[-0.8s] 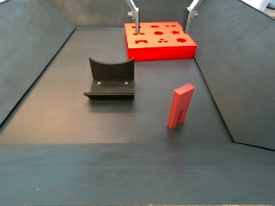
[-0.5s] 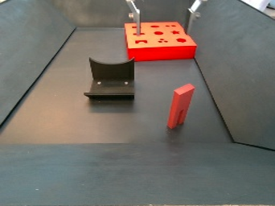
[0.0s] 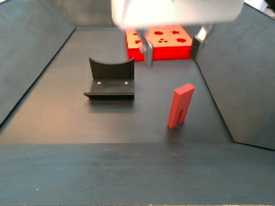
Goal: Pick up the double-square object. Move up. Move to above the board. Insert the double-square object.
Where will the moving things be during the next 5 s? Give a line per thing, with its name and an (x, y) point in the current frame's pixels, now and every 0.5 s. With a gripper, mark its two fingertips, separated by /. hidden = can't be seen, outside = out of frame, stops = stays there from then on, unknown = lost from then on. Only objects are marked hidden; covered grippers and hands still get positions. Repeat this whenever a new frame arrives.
red two-pronged peg: (180, 106) (180, 106) (179, 105) (178, 105) (178, 104) (180, 101) (182, 88) (190, 72) (208, 40) (224, 11) hidden
gripper: (151, 64)/(190, 58) (159, 83)/(195, 75) (165, 107)/(198, 95) (171, 108)/(191, 101) (174, 103)/(188, 98) (175, 100)/(189, 95) (176, 89)/(192, 84) (184, 70)/(202, 67) (200, 38)/(221, 36) outside outside

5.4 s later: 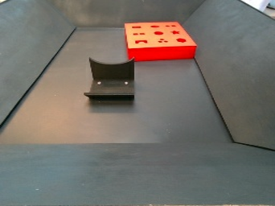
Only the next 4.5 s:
red two-pronged peg: hidden hidden hidden hidden hidden hidden (142, 3) (141, 12) (140, 21) (138, 25)
gripper: outside outside outside outside outside outside outside (136, 6)/(147, 6) (134, 16)/(145, 15) (133, 19)/(143, 19)

